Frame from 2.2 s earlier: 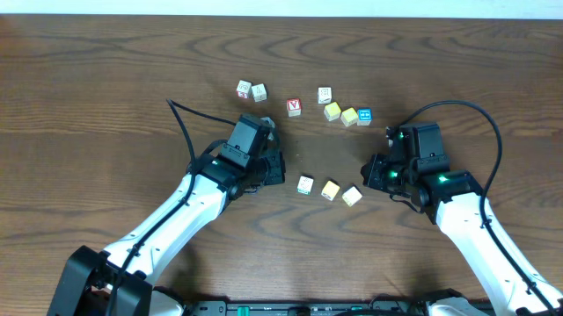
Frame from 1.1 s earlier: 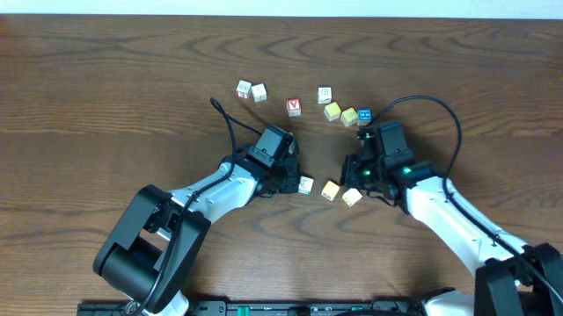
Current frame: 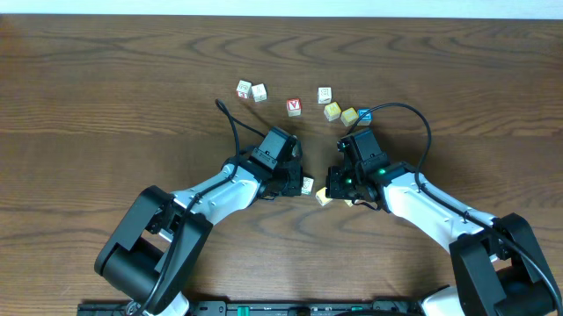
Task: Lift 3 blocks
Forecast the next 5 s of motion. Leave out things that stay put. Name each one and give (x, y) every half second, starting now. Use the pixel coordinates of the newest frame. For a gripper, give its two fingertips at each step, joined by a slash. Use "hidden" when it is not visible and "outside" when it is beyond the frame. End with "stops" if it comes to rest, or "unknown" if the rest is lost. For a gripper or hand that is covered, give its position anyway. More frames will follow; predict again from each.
yellow-topped block: (324, 196) (323, 197) (323, 197) hidden hidden hidden (321, 183) stops
robot's right gripper: (330, 186)/(330, 186) (335, 195)/(335, 195) (321, 211)/(321, 211) (321, 204)/(321, 204) (319, 195)/(319, 195) (322, 198)/(322, 198) (334, 182)/(334, 182) (333, 184)/(333, 184) (331, 182)/(331, 182) (331, 182)/(331, 182) (341, 162)/(341, 162)

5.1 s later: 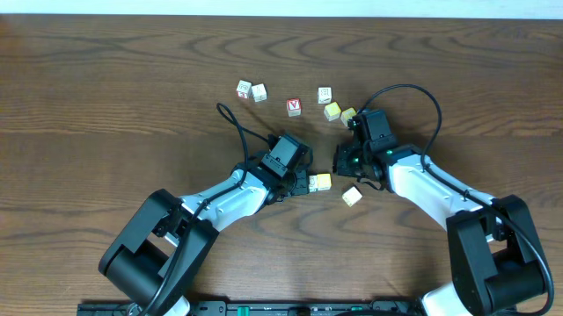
robot's right gripper: (337, 161)/(337, 161) (326, 166)/(326, 166) (324, 168)/(324, 168) (323, 170)/(323, 170) (323, 169)/(323, 169) (324, 166)/(324, 166) (339, 171)/(339, 171) (330, 175)/(330, 175) (341, 179)/(341, 179) (335, 187)/(335, 187) (335, 189)/(335, 189)

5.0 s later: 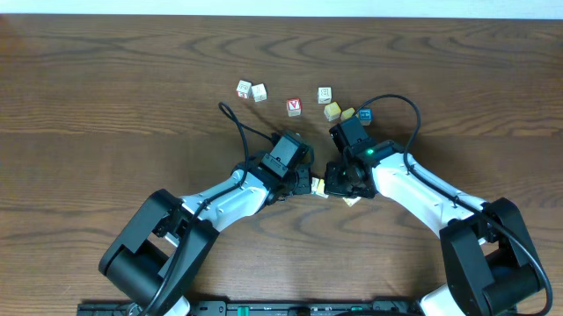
robot's right gripper: (335, 189)/(335, 189) (333, 188)/(333, 188) (331, 181)/(331, 181) (331, 178)/(331, 178) (332, 180)/(332, 180) (334, 171)/(338, 172) (338, 170)/(343, 170) (343, 166)/(343, 166) (333, 172)/(333, 172) (334, 174)/(334, 174) (342, 172)/(342, 172)

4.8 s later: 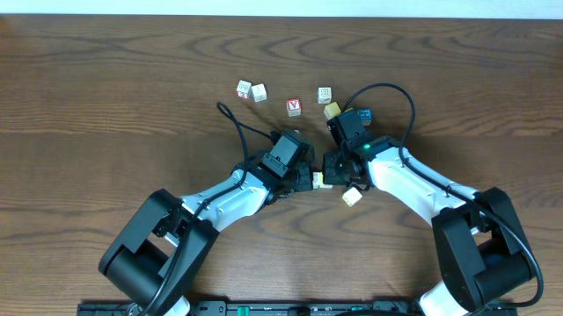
plain cream block: (352, 196) (352, 196) (352, 196) (349, 193) (345, 189) (344, 189) (343, 188) (339, 186) stops
robot's right gripper: (335, 174)/(335, 174) (357, 177)/(357, 177) (361, 210)/(361, 210) (359, 207)/(359, 207) (352, 192)/(352, 192) (357, 205)/(357, 205) (348, 200)/(348, 200) (349, 195)/(349, 195) (343, 201)/(343, 201) (337, 192)/(337, 192) (340, 194)/(340, 194)

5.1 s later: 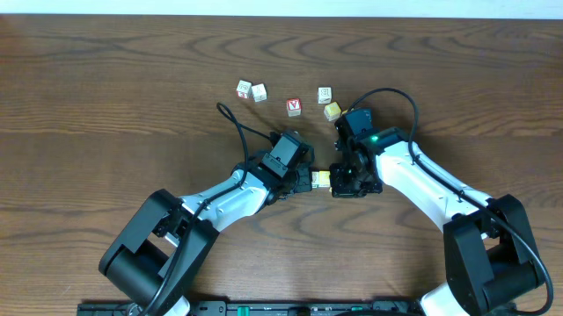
plain cream block: (339, 185) hidden hidden hidden hidden (341, 179) (342, 178) stops
robot's right gripper: (341, 192)/(341, 192) (333, 193)/(333, 193) (338, 193)/(338, 193) (346, 190)/(346, 190) (359, 181)/(359, 181) (350, 192)/(350, 192) (350, 188)/(350, 188) (349, 180)/(349, 180) (355, 171)/(355, 171) (346, 144)/(346, 144) (340, 156)/(340, 156)

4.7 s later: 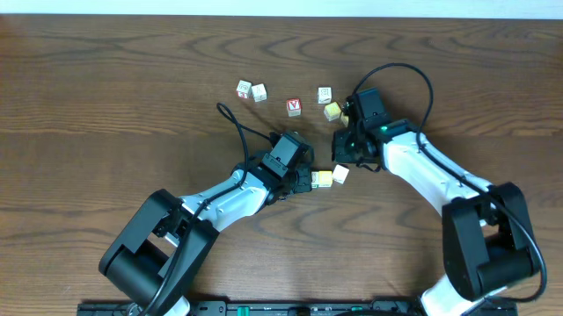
robot's right gripper: (341, 151)/(341, 151) (339, 155)/(339, 155) (336, 160)/(336, 160) (334, 164)/(334, 164) (334, 164)/(334, 164) (337, 157)/(337, 157) (370, 165)/(370, 165) (355, 176)/(355, 176) (347, 176)/(347, 176) (346, 176)/(346, 176) (368, 174)/(368, 174)

